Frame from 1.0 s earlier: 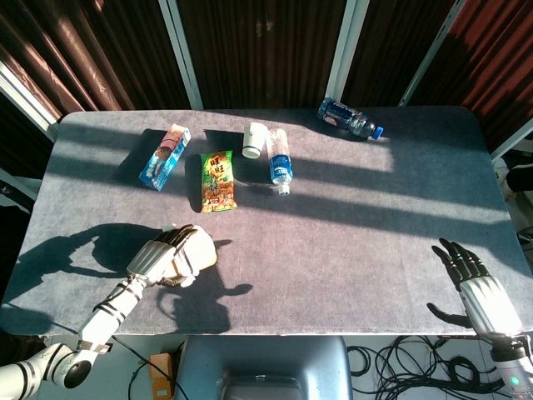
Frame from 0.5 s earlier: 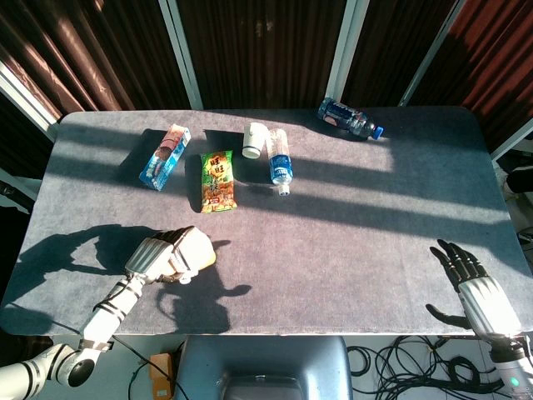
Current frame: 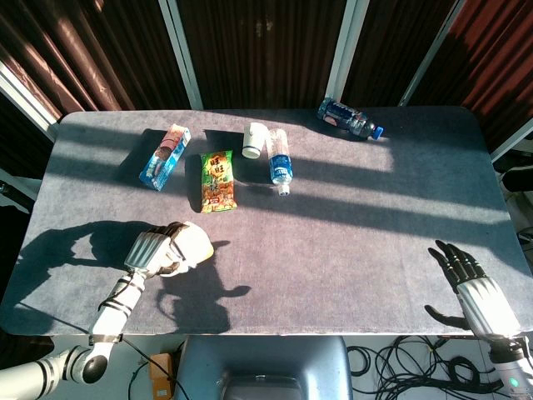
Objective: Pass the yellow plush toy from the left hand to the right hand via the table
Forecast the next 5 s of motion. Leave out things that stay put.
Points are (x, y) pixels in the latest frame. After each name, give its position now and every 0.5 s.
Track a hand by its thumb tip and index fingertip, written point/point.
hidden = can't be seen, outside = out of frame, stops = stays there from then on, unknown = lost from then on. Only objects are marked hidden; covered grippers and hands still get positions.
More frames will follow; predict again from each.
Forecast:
yellow plush toy with striped shirt: (180, 248) (199, 228) (260, 231) (275, 251) (278, 261) (278, 261) (278, 261) (278, 261) (278, 261) (275, 259) (274, 245)
left robot hand: (178, 263)/(184, 225) (198, 246)/(207, 204) (257, 249)/(267, 208) (275, 267)/(284, 227) (265, 275)/(276, 230) (198, 270)/(212, 223) (100, 291)/(99, 241) (71, 303)/(62, 251) (63, 304)/(47, 252) (48, 302)/(25, 251) (51, 302)/(28, 252)
right robot hand: (425, 306)/(428, 248) (423, 308)/(426, 250) (435, 298)/(448, 241) (435, 300)/(447, 243) (432, 303)/(441, 245) (424, 309)/(429, 252) (399, 299)/(399, 242) (351, 287)/(338, 230) (306, 279)/(288, 228) (287, 272)/(273, 223) (283, 258)/(277, 224)

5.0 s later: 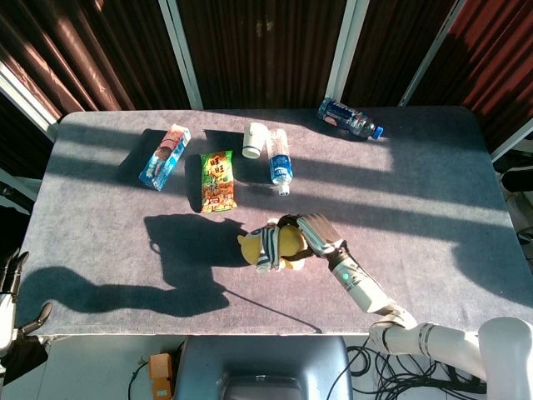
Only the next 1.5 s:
yellow plush toy with striped shirt: (274, 245) (337, 229) (375, 241) (379, 240)
left robot hand: (51, 302)/(28, 252) (60, 305)/(42, 254) (61, 306)/(44, 254) (62, 307)/(47, 255)
right robot hand: (283, 258)/(277, 224) (343, 245)/(343, 211) (382, 260)/(382, 223) (389, 267)/(386, 215)

